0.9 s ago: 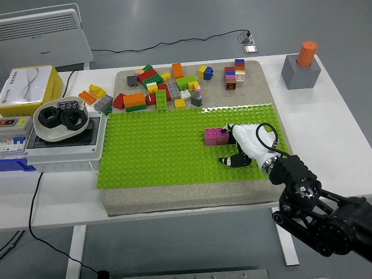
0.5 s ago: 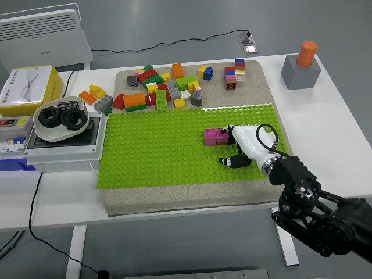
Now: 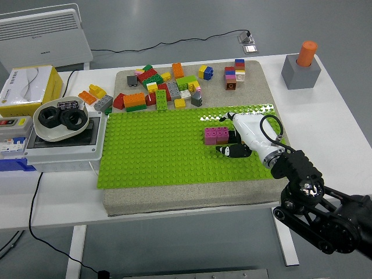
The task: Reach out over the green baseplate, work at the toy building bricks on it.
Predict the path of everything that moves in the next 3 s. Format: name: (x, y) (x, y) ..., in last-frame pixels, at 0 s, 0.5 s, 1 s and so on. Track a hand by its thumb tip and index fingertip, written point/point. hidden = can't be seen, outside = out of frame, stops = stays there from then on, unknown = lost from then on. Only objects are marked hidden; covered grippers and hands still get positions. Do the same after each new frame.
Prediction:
white and black robot hand: (216, 148)/(220, 120) (220, 141)/(227, 115) (240, 133)/(248, 114) (254, 126)/(262, 111) (256, 121)/(263, 105) stops

